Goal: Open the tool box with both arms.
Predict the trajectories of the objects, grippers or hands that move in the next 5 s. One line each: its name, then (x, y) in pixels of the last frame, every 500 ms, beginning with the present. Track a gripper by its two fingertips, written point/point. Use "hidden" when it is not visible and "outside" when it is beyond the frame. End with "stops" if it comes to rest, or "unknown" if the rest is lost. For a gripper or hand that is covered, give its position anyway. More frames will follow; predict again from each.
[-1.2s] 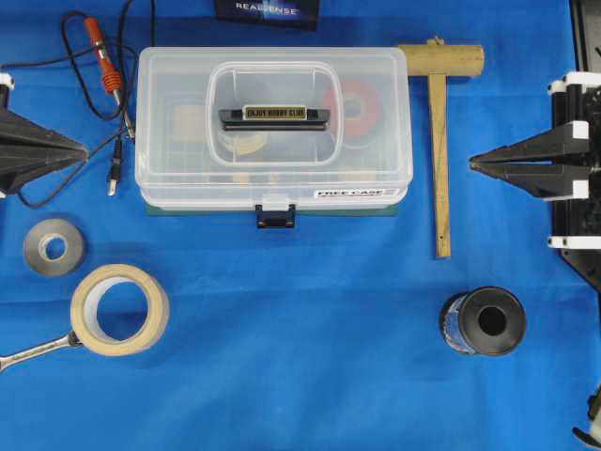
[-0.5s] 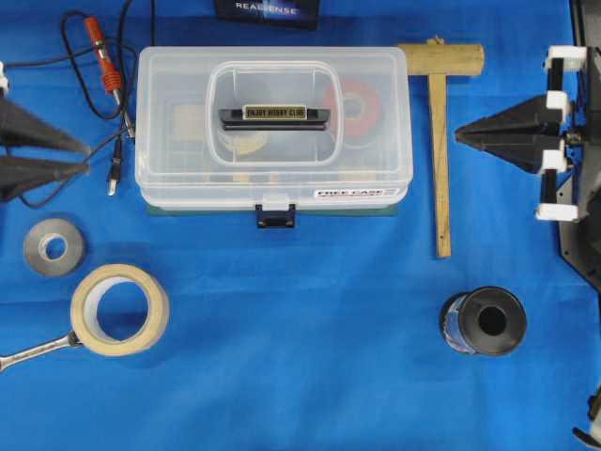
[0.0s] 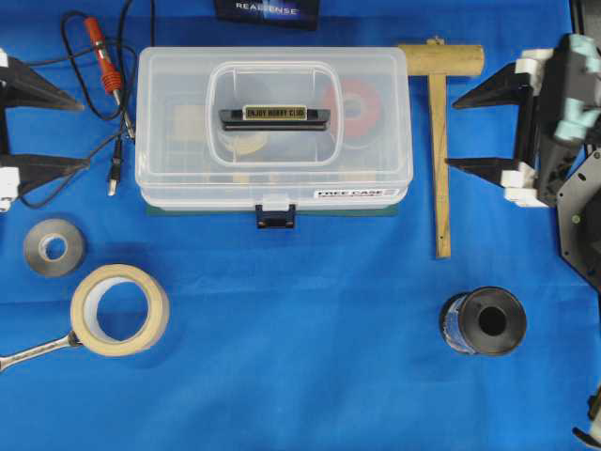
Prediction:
clear plastic tool box: (274, 129) (274, 129) (275, 129) (275, 126) (274, 119) (272, 110) (272, 101) stops
robot's left gripper: (81, 100)/(90, 171) (114, 121)/(125, 185) (137, 120)/(148, 182) (134, 117)/(146, 180) (124, 88)/(140, 153) (104, 32)/(130, 96) outside/(130, 39) outside outside outside outside/(87, 38)
robot's right gripper: (448, 167)/(461, 102) (417, 169)/(431, 109) (405, 167)/(419, 108) (403, 162)/(417, 103) (410, 141)/(427, 78) (411, 90)/(436, 28) (407, 33)/outside outside outside outside (431, 29)/outside

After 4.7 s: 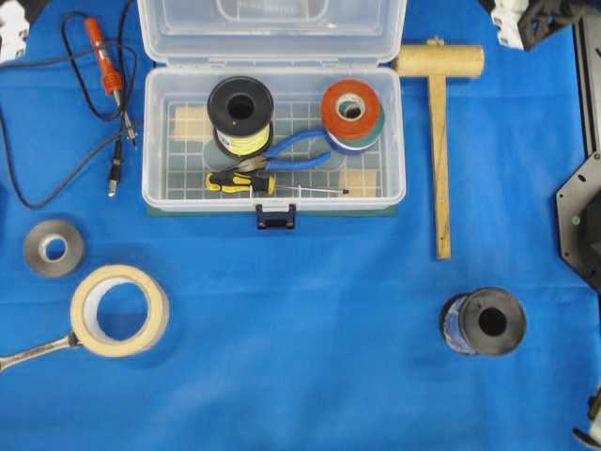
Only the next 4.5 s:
robot's left gripper: outside (69, 22)/(96, 89) (96, 126)/(96, 200) (70, 133)/(66, 209) (68, 142)/(63, 215) (69, 150)/(65, 217) stops
robot's right gripper: outside (418, 76)/(447, 17) (410, 188)/(417, 117) (462, 197)/(466, 128) (470, 203)/(475, 139) (460, 215)/(466, 156) stops

